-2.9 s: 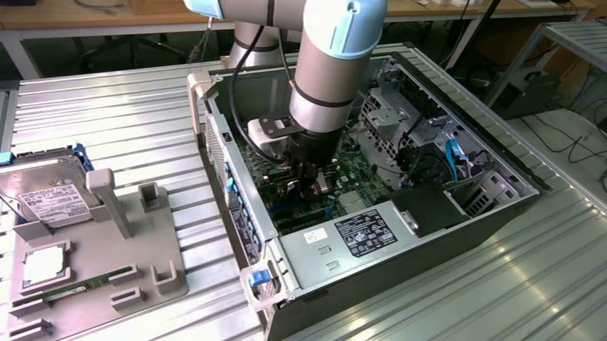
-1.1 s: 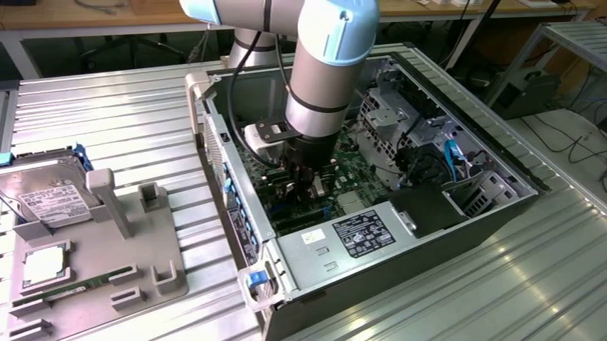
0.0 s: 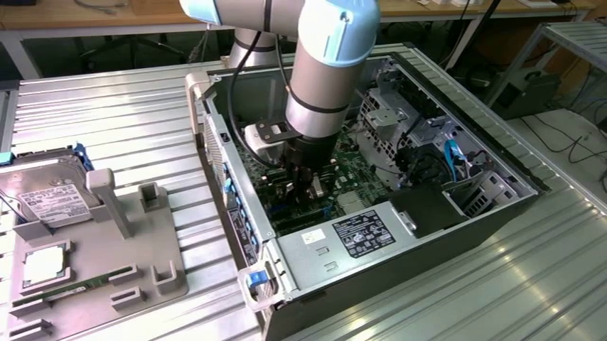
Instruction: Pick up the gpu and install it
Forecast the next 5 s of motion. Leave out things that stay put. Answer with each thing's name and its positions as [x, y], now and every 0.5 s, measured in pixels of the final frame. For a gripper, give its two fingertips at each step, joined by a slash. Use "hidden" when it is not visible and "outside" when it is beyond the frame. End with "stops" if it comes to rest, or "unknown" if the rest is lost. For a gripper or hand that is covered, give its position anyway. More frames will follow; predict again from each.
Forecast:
gripper: [292, 192]/[297, 203] [292, 188]/[298, 200] [293, 184]/[299, 196] [294, 180]/[300, 192] [295, 175]/[302, 187] [297, 168]/[303, 181] [298, 162]/[305, 174] [299, 162]/[305, 172] [301, 167]/[302, 168] stops

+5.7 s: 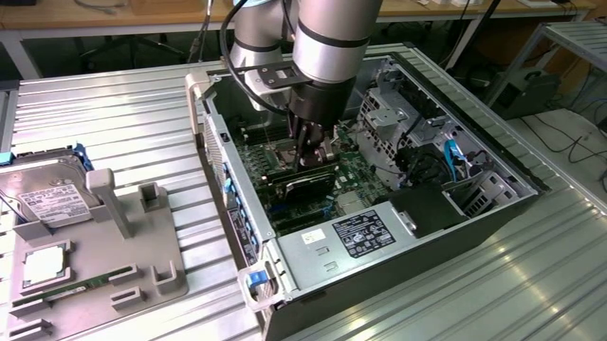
gripper: [301, 168]/[301, 168] [300, 168]/[300, 168] [296, 168]/[296, 168] [293, 169]/[293, 169] [291, 170]/[291, 170] stops

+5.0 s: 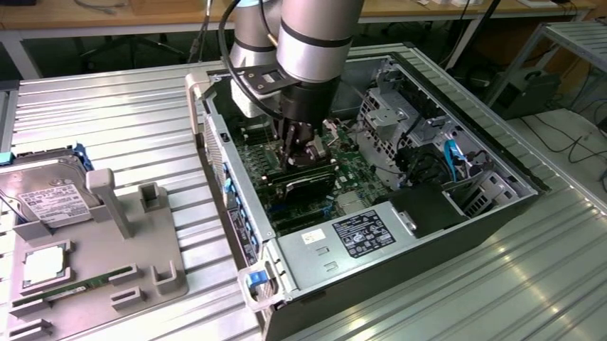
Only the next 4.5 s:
gripper: [288, 167]/[288, 167] [281, 166]/[281, 166] [272, 168]/[272, 168] [272, 168]/[272, 168] [271, 168]/[271, 169] [268, 169]/[268, 169] [264, 170]/[264, 170] [260, 171]/[260, 171] stops

